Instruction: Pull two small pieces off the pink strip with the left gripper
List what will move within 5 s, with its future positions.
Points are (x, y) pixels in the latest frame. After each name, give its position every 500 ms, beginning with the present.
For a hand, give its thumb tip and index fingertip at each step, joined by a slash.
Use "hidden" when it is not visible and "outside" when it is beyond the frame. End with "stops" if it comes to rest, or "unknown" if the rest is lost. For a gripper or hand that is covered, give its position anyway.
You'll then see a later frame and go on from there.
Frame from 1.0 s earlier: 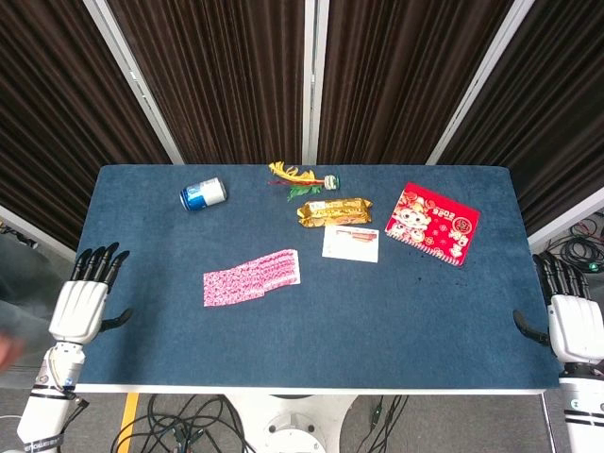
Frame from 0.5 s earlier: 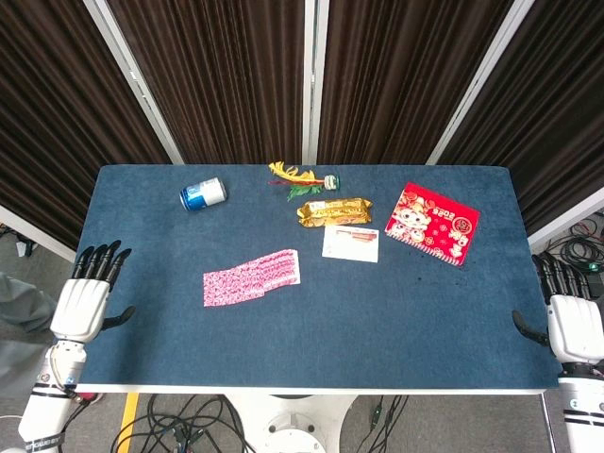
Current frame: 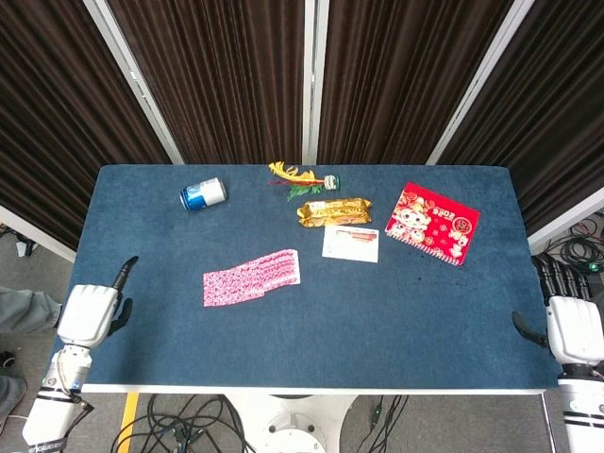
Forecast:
pink patterned card: (215, 289) (215, 289) (215, 289) (214, 287) (204, 279) (186, 266) (177, 260) stops
pink patterned card: (220, 288) (220, 288) (220, 288) (220, 288) (220, 288) (220, 288) (220, 288) (220, 288) (219, 288) (213, 292) (194, 301)
left robot hand: (130, 299)/(137, 257) (175, 321)/(191, 285) (197, 320)/(216, 293) (198, 316)/(217, 290) (190, 309)/(208, 282) (176, 295)/(190, 270) (173, 290)/(186, 262) (195, 299)/(210, 274) (203, 308)/(218, 284) (198, 314)/(213, 289) (178, 325)/(194, 299)

